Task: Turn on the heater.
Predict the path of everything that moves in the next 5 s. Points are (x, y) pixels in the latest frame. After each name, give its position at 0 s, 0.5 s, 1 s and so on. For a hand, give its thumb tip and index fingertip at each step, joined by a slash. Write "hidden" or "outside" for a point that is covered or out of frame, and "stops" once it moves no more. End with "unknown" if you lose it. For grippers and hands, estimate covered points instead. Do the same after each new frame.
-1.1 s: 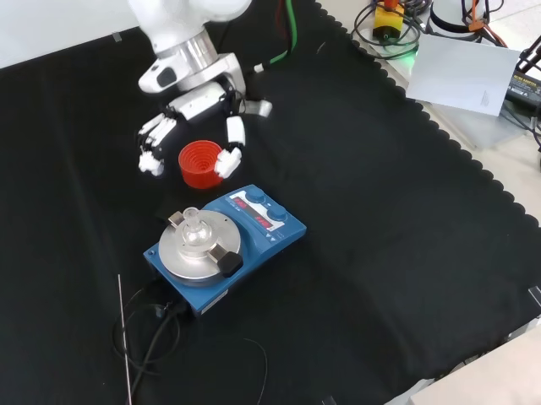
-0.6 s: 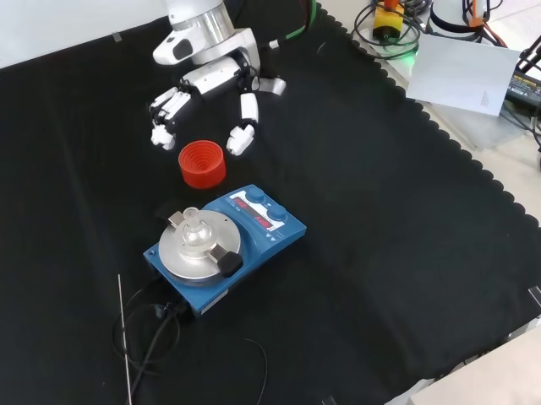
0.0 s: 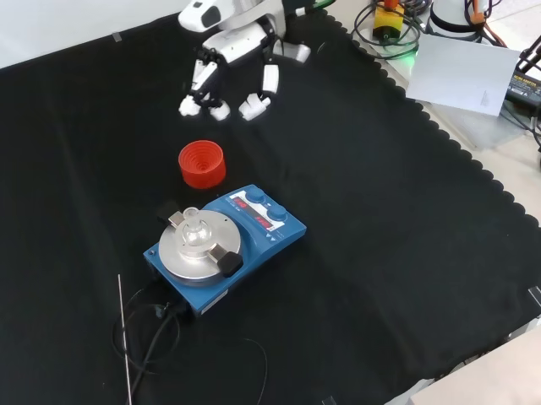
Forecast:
white and black robot hand: (247, 114)/(187, 110) (271, 103)/(218, 113) (290, 105)/(238, 122) (296, 104)/(254, 130) (304, 115)/(271, 151) (306, 124)/(274, 166) (304, 132)/(272, 176) (303, 140)/(271, 184) (303, 146)/(272, 191) (305, 149)/(275, 194) (309, 152)/(279, 196)

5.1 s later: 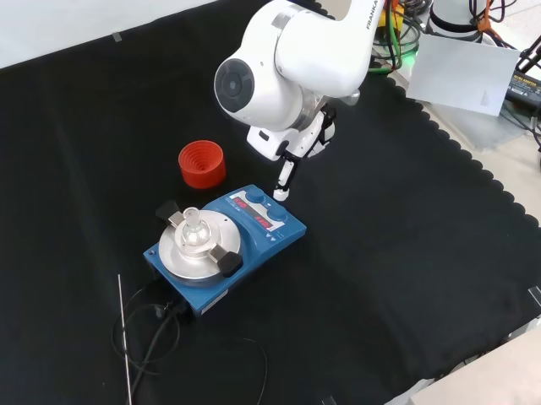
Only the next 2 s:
white and black robot hand: (310, 153)/(280, 197) (309, 156)/(280, 200) (310, 159)/(281, 203) (309, 160)/(281, 205) (309, 165)/(278, 211)

